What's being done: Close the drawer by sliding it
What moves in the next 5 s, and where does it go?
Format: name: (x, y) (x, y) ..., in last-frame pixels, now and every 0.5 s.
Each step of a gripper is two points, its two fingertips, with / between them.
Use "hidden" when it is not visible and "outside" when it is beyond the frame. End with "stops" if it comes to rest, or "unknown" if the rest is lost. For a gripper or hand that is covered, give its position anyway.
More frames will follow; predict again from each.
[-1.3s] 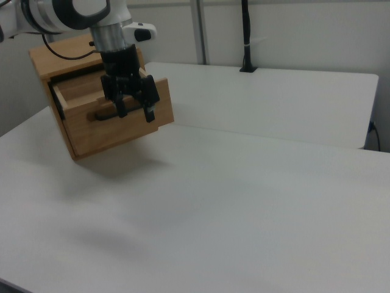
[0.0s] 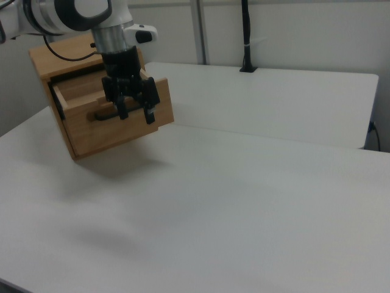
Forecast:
wooden drawer with dark handle: (111, 107) (111, 107) (111, 107) (111, 107) (108, 103) (102, 93) (97, 86) stops
gripper: (151, 122)/(126, 118) (143, 126)/(135, 125) (146, 125)/(145, 125) (143, 133)/(142, 133) (131, 130)/(130, 130) (116, 115)/(115, 115) (101, 103)/(100, 103) (86, 98)/(85, 98) (84, 100)/(84, 100) (102, 106)/(102, 106) (125, 122)/(124, 122)

